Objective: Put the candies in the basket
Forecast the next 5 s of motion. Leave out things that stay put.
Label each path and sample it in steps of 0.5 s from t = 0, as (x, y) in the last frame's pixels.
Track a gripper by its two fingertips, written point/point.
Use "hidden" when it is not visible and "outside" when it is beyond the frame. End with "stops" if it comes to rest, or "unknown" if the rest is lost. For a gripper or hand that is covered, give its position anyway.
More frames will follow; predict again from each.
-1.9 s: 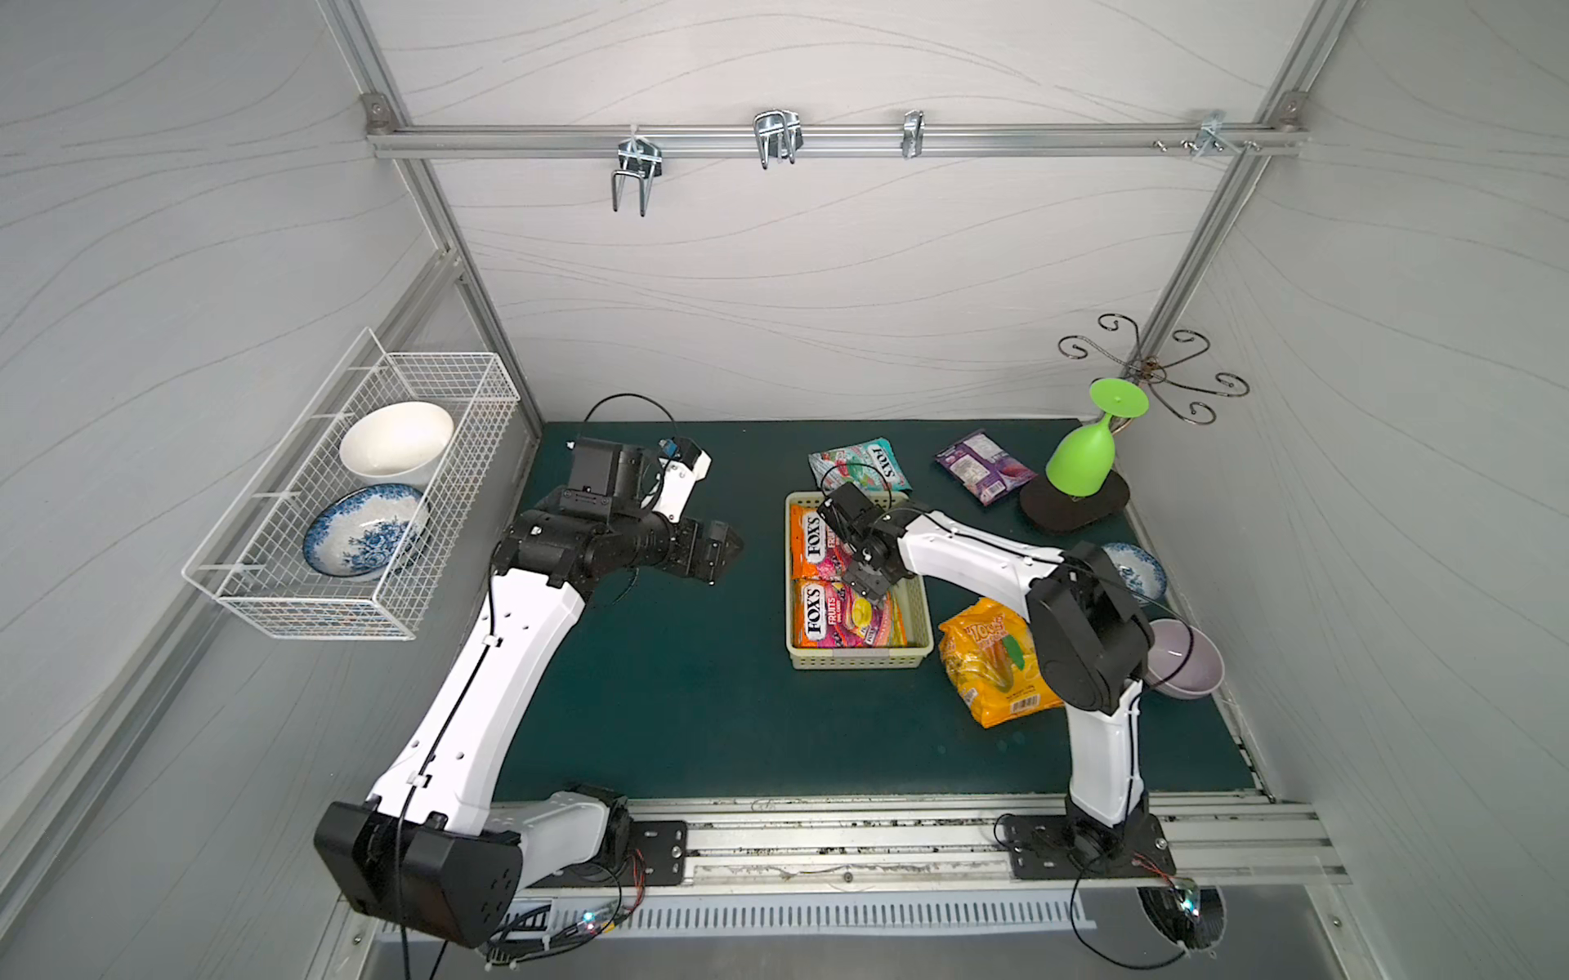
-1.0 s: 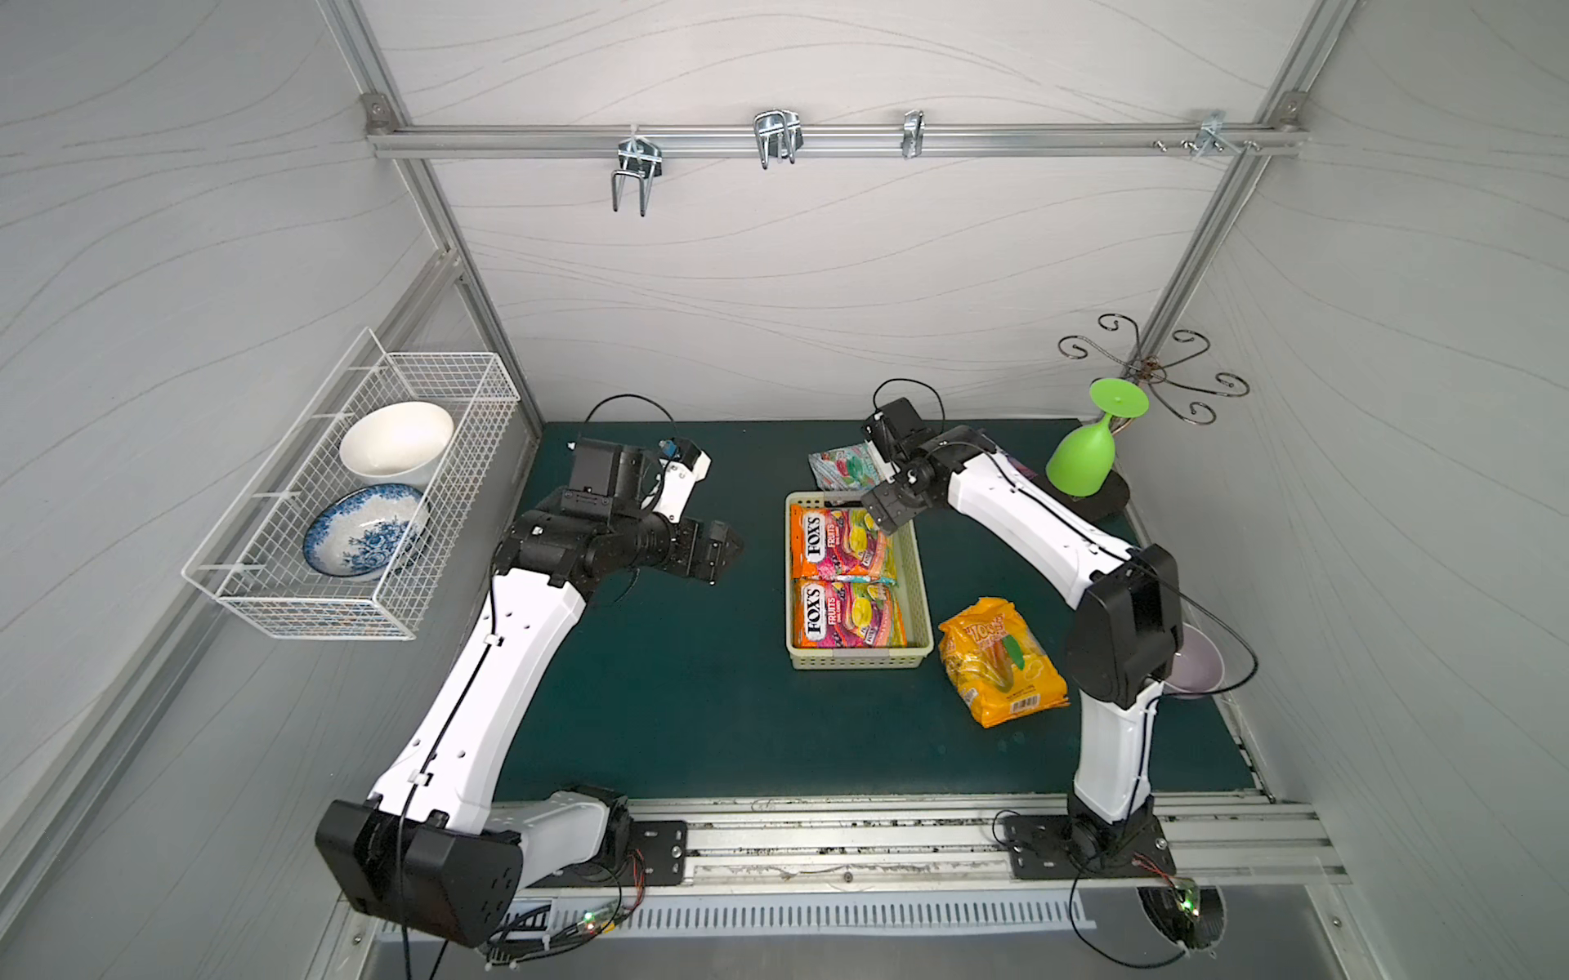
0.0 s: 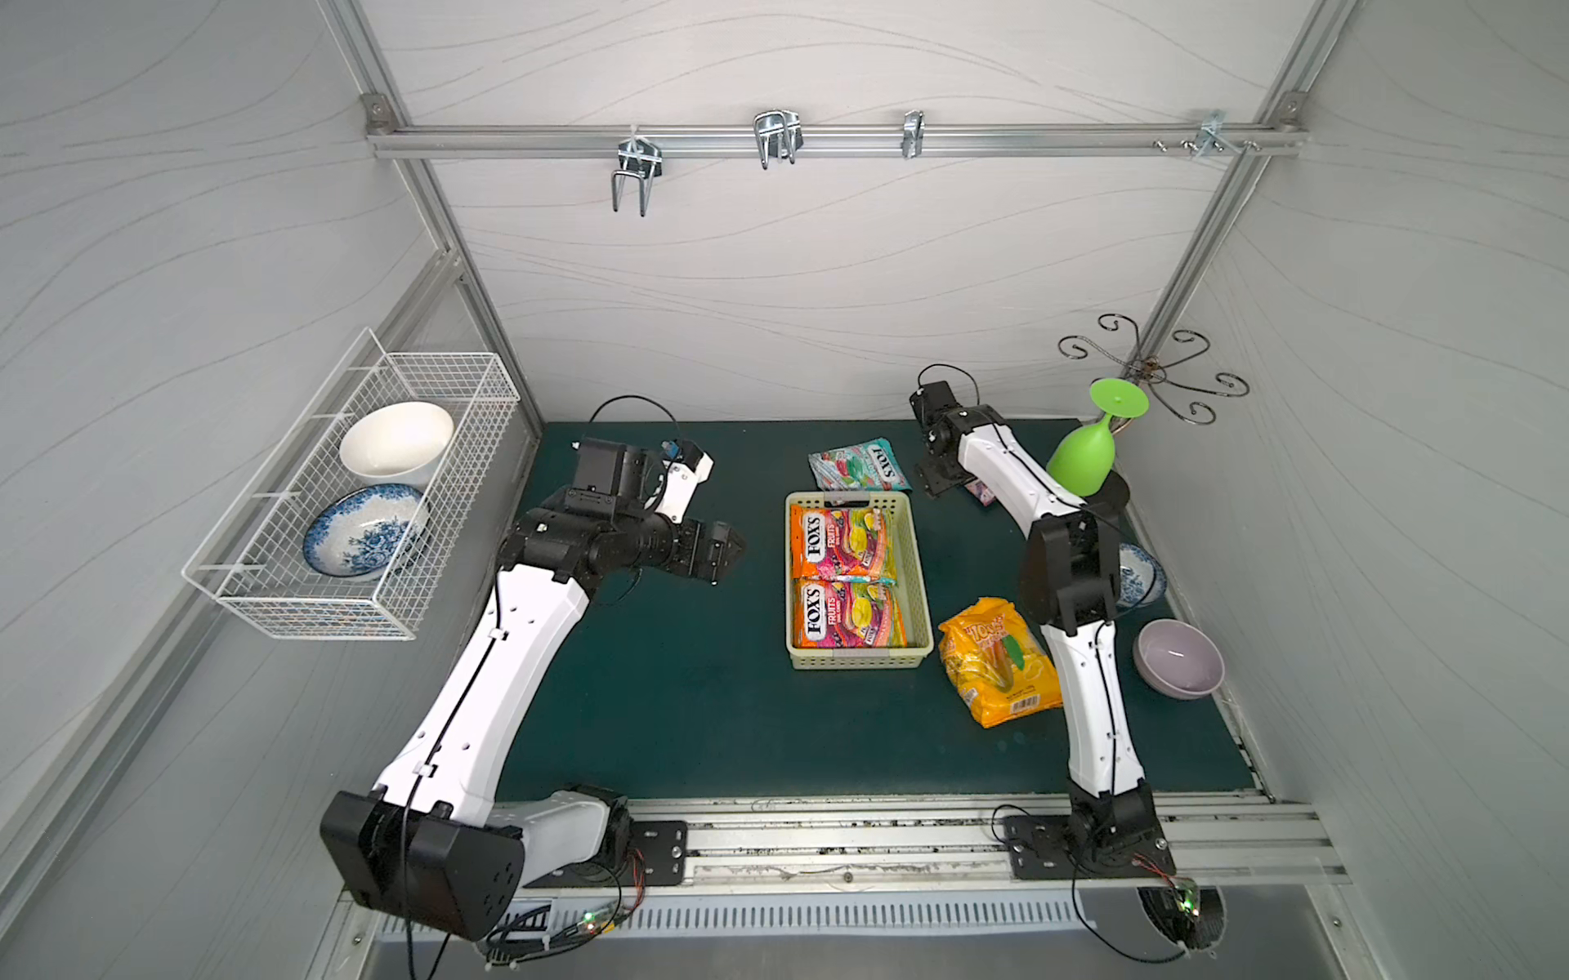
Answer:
purple candy bag: (985, 465) (984, 467) (983, 468) (951, 459) (920, 450) (883, 470) (850, 524) (838, 588) (843, 605) stops
robot's right gripper: (942, 484)/(979, 465) (958, 492)/(986, 478) (973, 481)/(976, 479) (962, 483)/(965, 482) (941, 451)/(944, 449) (914, 461)/(917, 457) (898, 526)/(901, 523) (876, 580)/(879, 576) (866, 588)/(868, 584) (852, 625)/(865, 605) (851, 605)/(872, 592)

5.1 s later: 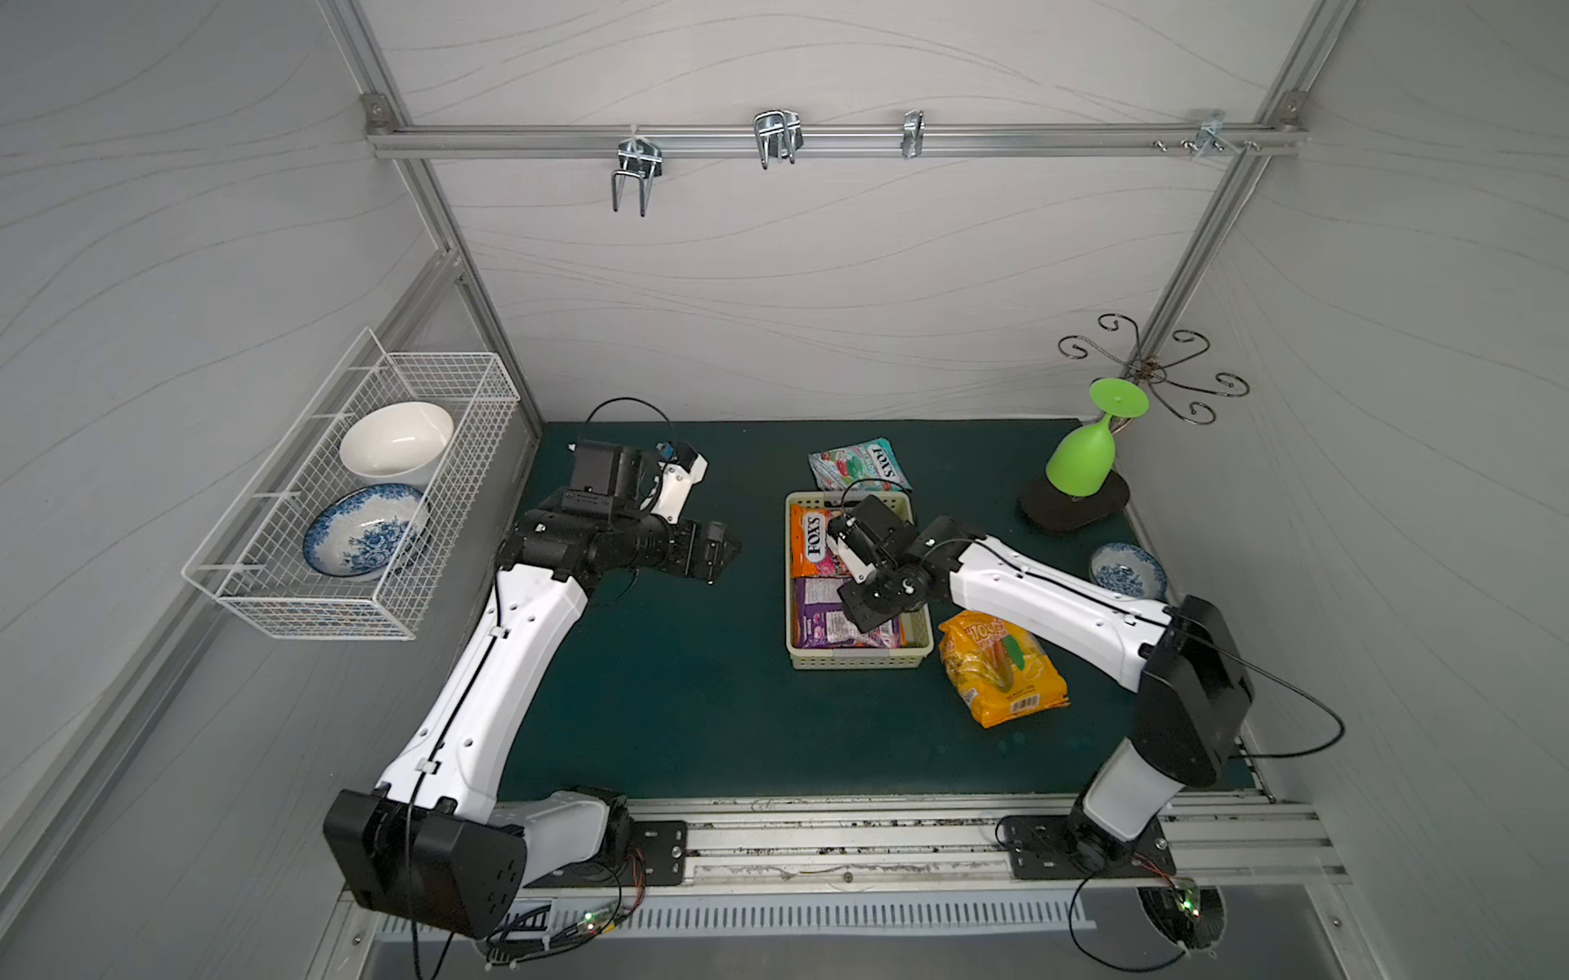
yellow-orange candy bag: (1000, 661) (1000, 661) (1000, 661) (1000, 661) (1000, 661) (1000, 661) (1000, 663) (1002, 650) (987, 595) (970, 522) (921, 495)
robot's right gripper: (847, 611)/(867, 599) (842, 636)/(861, 622) (878, 613)/(908, 594) (952, 620)/(995, 607) (965, 604)/(1002, 604) (964, 595)/(994, 600) (954, 607)/(973, 611) (966, 596)/(966, 596) (983, 547)/(983, 547) (970, 477)/(970, 477) (927, 455)/(927, 455)

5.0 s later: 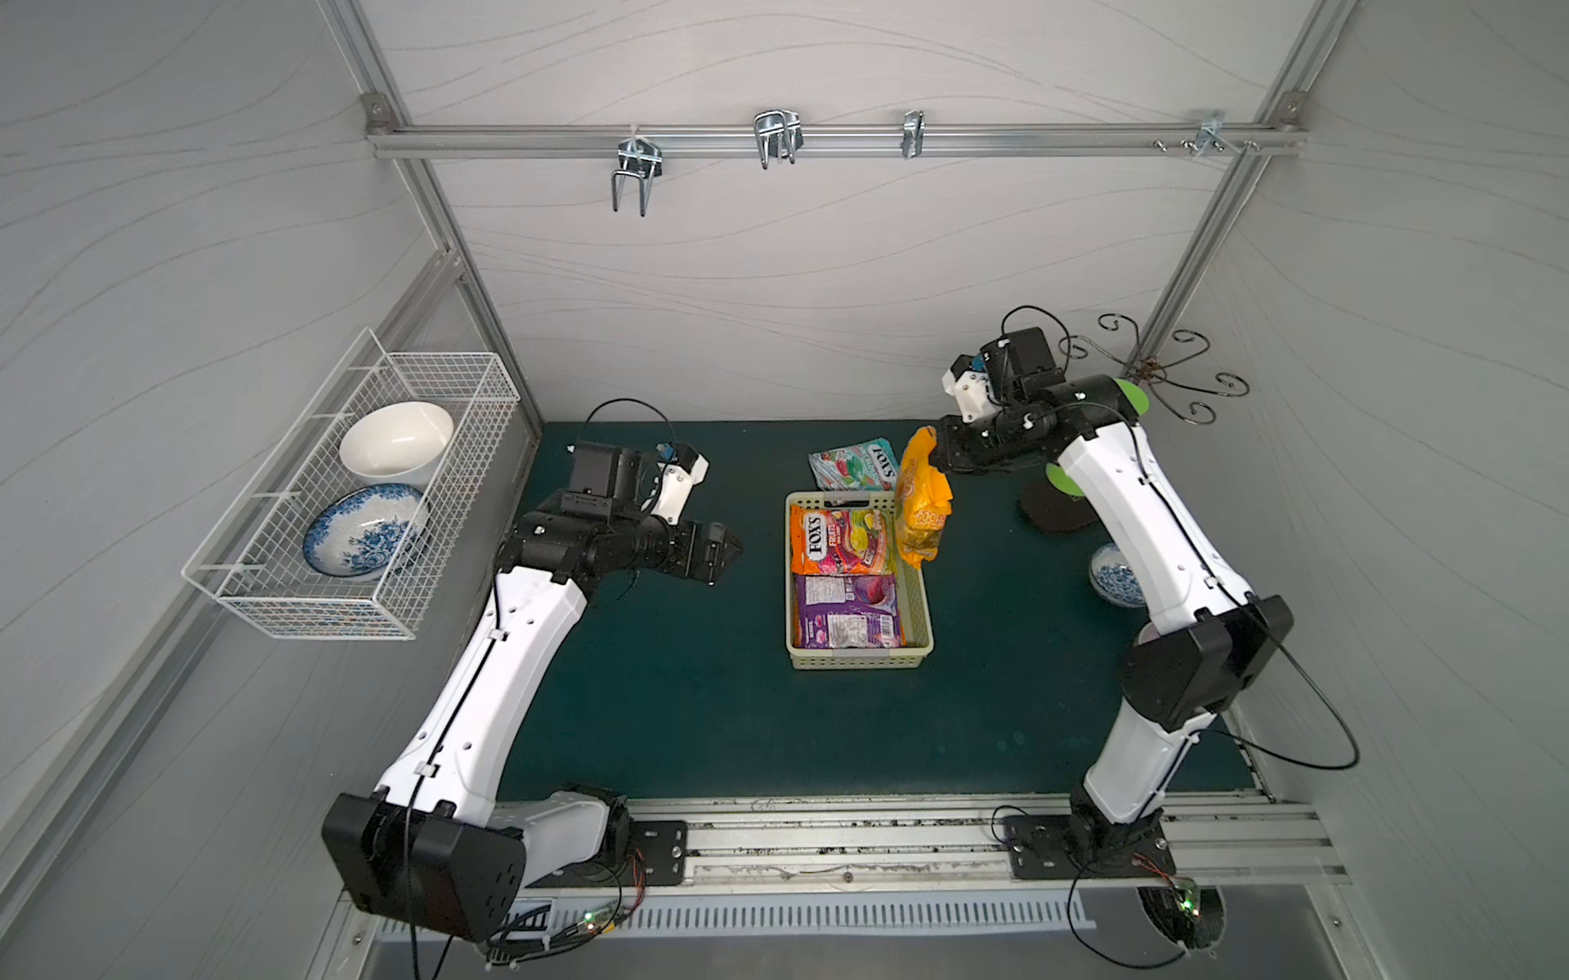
yellow-orange candy bag: (922, 495) (902, 502) (872, 525) (850, 531) stops
robot's right gripper: (929, 456)/(929, 456) (897, 459)/(897, 459) (841, 489)/(841, 489) (810, 489)/(828, 483) (848, 500)/(880, 488) (818, 529)/(850, 513) (828, 520)/(873, 496) (869, 455)/(917, 443) (878, 459)/(921, 456) (877, 470)/(911, 473) (884, 474)/(898, 475)

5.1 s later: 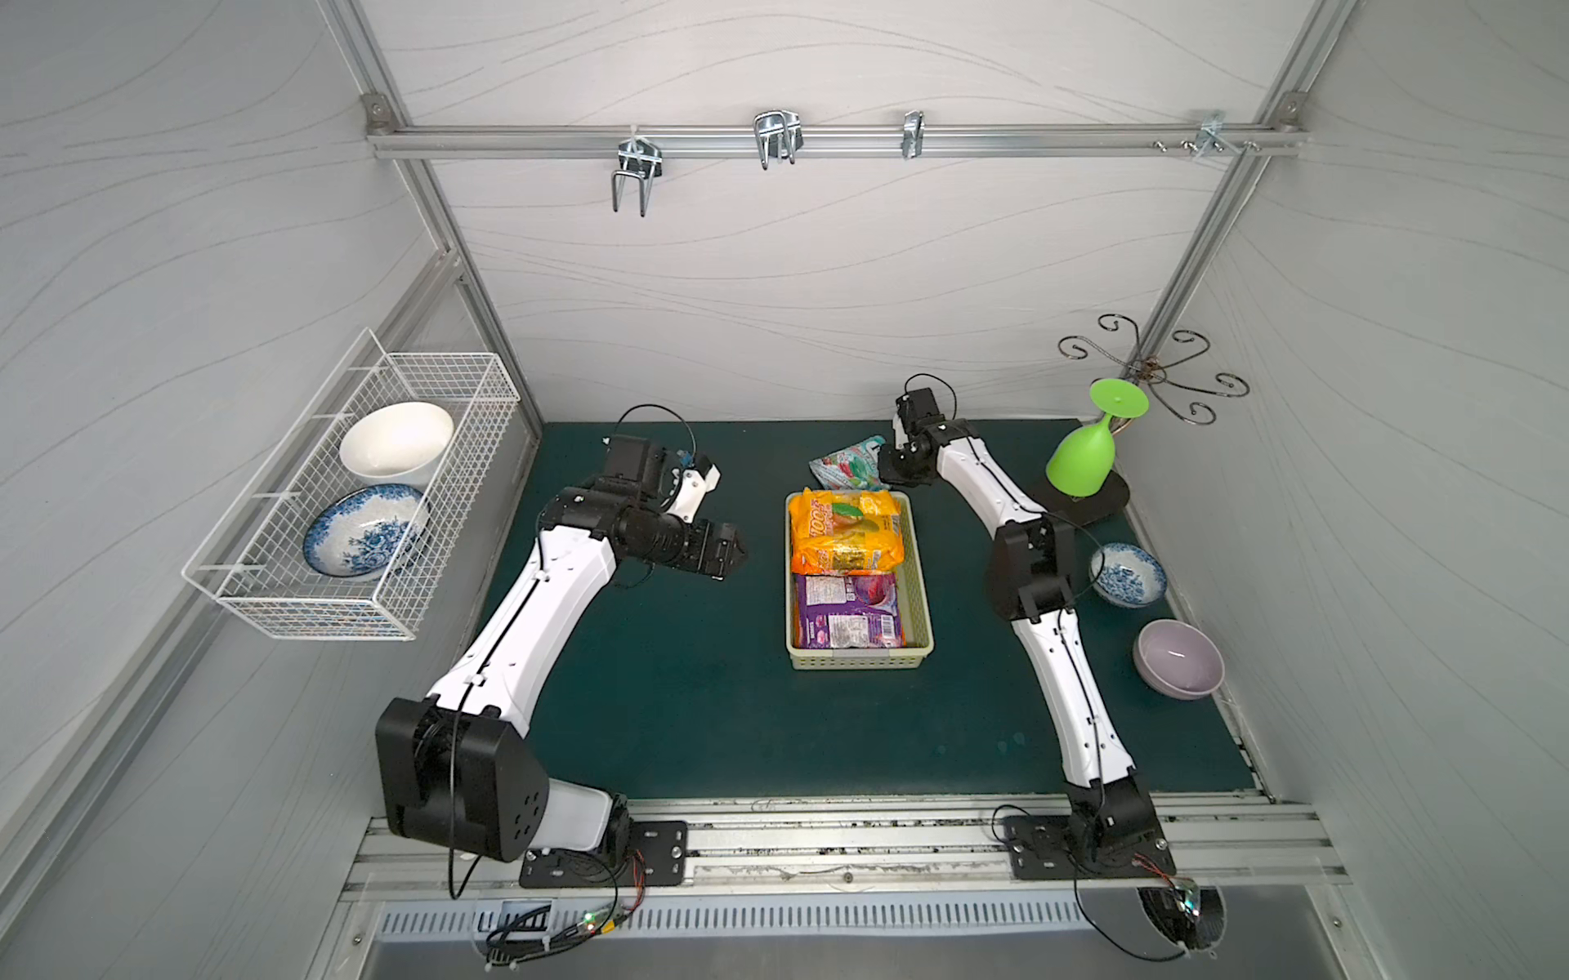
teal Fox's candy bag: (856, 465) (894, 457) (922, 460) (939, 472) (921, 533) (881, 567) (858, 586) (848, 602) stops
robot's left gripper: (693, 546)/(745, 555) (691, 542)/(744, 553) (687, 535)/(741, 548) (683, 535)/(738, 549) (678, 534)/(733, 547) (679, 534)/(734, 547) (680, 533)/(735, 546) (681, 533)/(735, 547) (682, 534)/(736, 547) (681, 534)/(735, 547) (661, 534)/(720, 546)
robot's right gripper: (889, 473)/(893, 473) (919, 460)/(925, 460) (941, 431)/(948, 431) (955, 445)/(962, 444) (938, 544)/(945, 544) (894, 565)/(901, 566) (875, 589)/(882, 591) (886, 592)/(908, 601) (856, 577)/(885, 576) (828, 607)/(856, 596) (842, 584)/(881, 565)

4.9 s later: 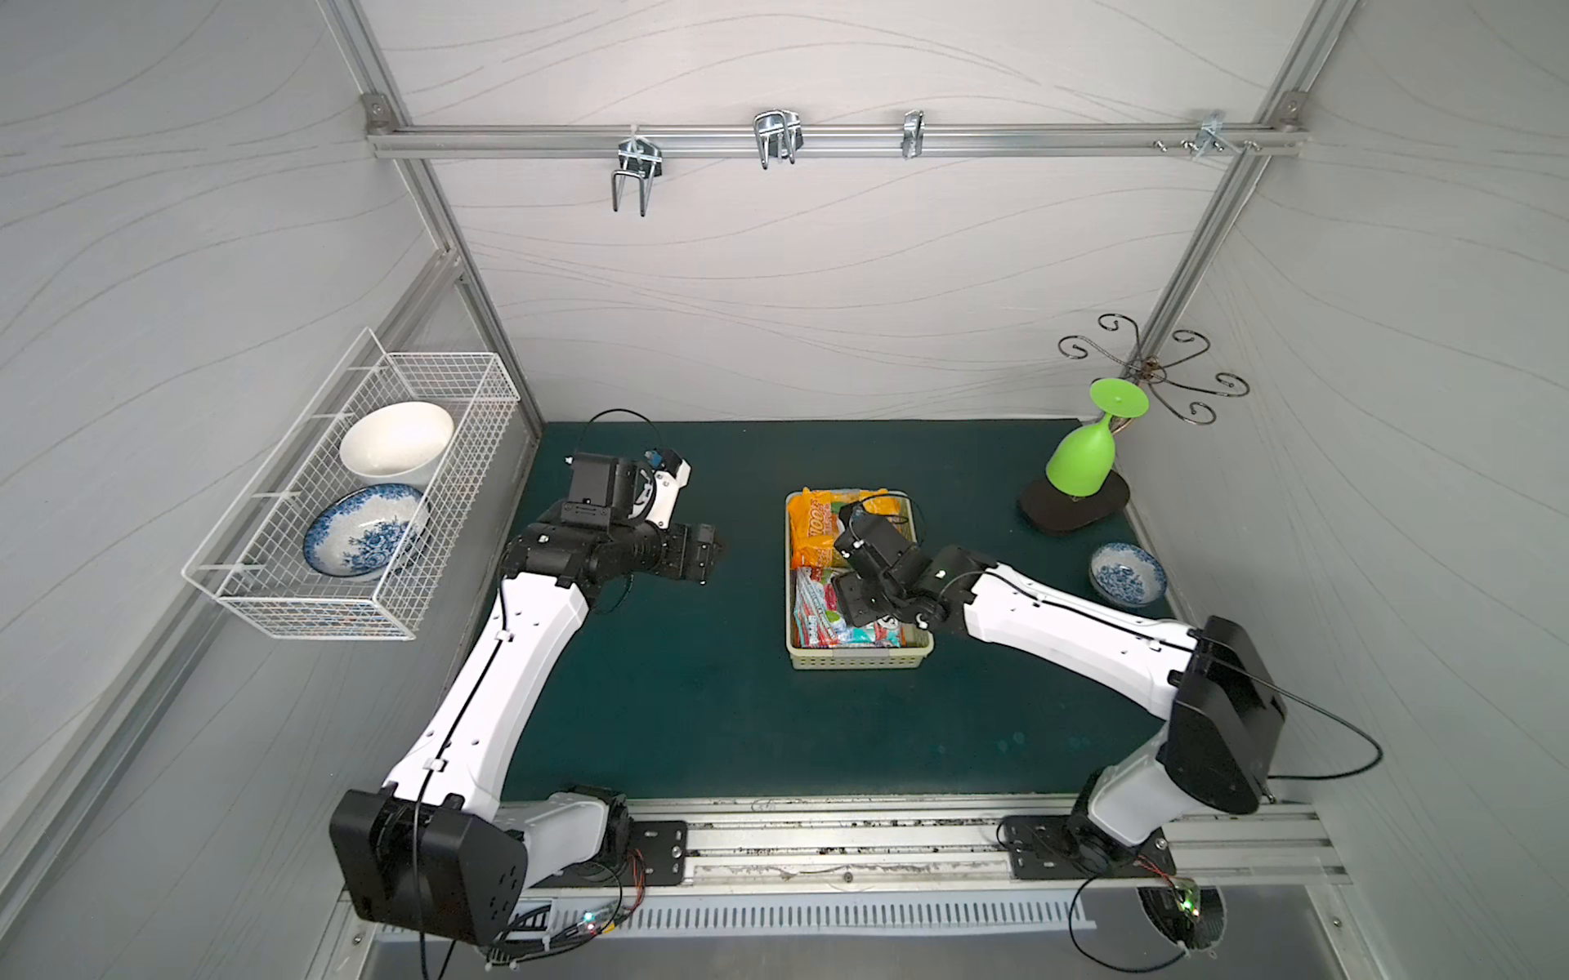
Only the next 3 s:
robot's left gripper: (664, 535)/(722, 547) (636, 528)/(696, 539) (616, 557)/(674, 559) (620, 565)/(675, 564) (606, 567)/(662, 559) stops
robot's right gripper: (840, 590)/(876, 573) (915, 545)/(977, 527) (984, 562)/(1048, 548) (992, 582)/(1052, 571) (996, 579)/(1053, 574) (998, 563)/(1053, 563) (992, 559)/(1047, 557)

